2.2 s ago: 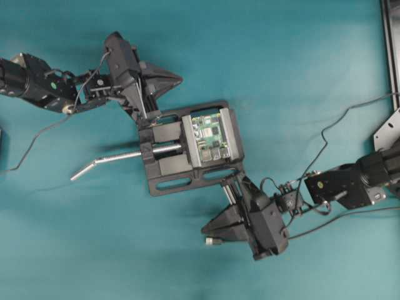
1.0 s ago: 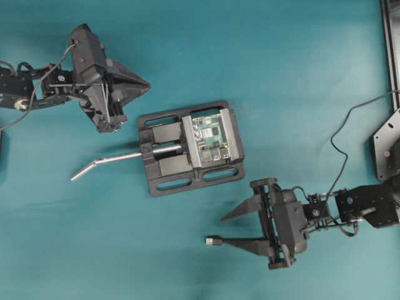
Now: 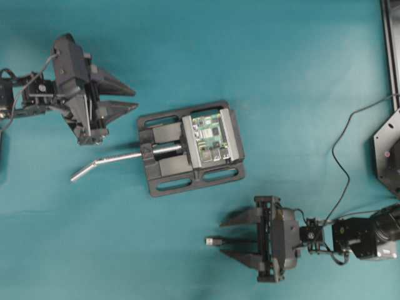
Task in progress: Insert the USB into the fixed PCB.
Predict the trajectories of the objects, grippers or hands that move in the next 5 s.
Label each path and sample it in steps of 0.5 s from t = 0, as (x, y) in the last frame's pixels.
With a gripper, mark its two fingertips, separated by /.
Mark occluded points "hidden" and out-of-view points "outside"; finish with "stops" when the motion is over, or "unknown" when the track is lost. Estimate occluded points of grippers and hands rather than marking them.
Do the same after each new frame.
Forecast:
black USB plug with silver tip: (214, 241) (214, 241) (215, 242) (215, 244) (216, 245) (214, 239) (216, 224) (224, 205) (231, 191) (235, 180) (234, 175)
robot's left gripper: (139, 84)/(144, 108) (140, 87)/(145, 112) (140, 87)/(145, 112) (140, 87)/(145, 112) (132, 96)/(136, 120) (111, 108)/(113, 134) (81, 113)/(82, 140) (41, 111)/(40, 139) (38, 113)/(36, 140) stops
robot's right gripper: (222, 254)/(222, 223) (222, 255)/(223, 226) (222, 255)/(222, 235) (223, 252)/(223, 238) (225, 248)/(225, 238) (218, 246)/(218, 235) (221, 230)/(224, 220) (226, 212)/(231, 203) (233, 194)/(240, 187) (235, 187)/(243, 182) (231, 175)/(240, 171)

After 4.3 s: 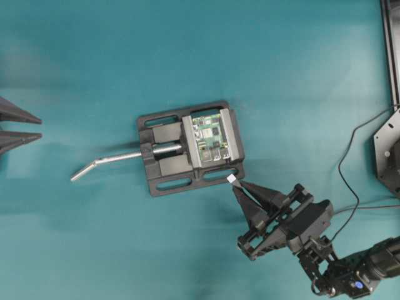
black USB plug with silver tip: (235, 182) (234, 177) (234, 172) (238, 169) (233, 172) (231, 173) (229, 170) (229, 167) stops
robot's right gripper: (235, 188)/(243, 182) (232, 180)/(240, 175) (231, 176)/(240, 172) (236, 174)/(245, 172) (231, 177)/(240, 175) (228, 178)/(237, 176) (226, 175)/(235, 173) (226, 170)/(236, 169) stops

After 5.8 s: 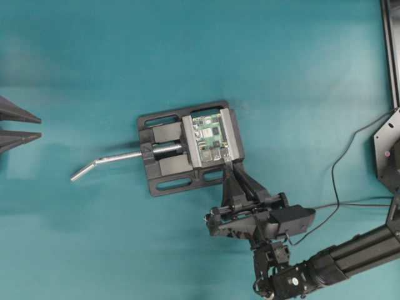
robot's right gripper: (227, 165)/(235, 164) (225, 163)/(234, 162) (227, 158)/(235, 157) (227, 158)/(236, 156) (224, 157)/(233, 155) (222, 157)/(231, 155) (222, 158)/(232, 156) (223, 164)/(238, 161) (222, 169)/(243, 165) (232, 158)/(258, 147) (247, 146)/(268, 128)

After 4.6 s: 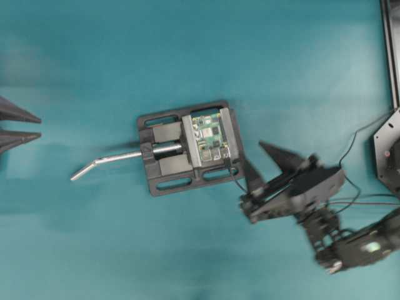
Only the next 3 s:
robot's right gripper: (239, 153)/(264, 140) (244, 150)/(264, 131) (228, 176)/(239, 147) (241, 198)/(245, 166) (256, 178)/(259, 145) (280, 148)/(283, 116) (323, 144)/(323, 113)

